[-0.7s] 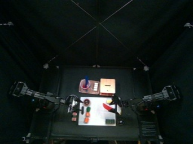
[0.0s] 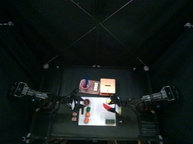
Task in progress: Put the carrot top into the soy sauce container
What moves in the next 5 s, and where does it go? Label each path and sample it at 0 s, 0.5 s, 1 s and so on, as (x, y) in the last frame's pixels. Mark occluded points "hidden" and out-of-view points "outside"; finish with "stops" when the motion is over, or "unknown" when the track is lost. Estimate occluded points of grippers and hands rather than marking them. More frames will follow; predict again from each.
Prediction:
orange carrot top with green leaves: (88, 112) (88, 112) (88, 112) (88, 112) (88, 112) (89, 112) (90, 110) (89, 106) (89, 103) (88, 102) (88, 101)
robot's left gripper: (83, 103) (85, 106) (87, 109) (87, 109) (88, 109) (89, 109) (92, 107) (87, 102) (88, 101) stops

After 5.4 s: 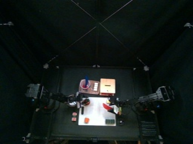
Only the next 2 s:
robot's left gripper: (87, 100) (86, 101) (83, 101) (81, 109) (81, 110)

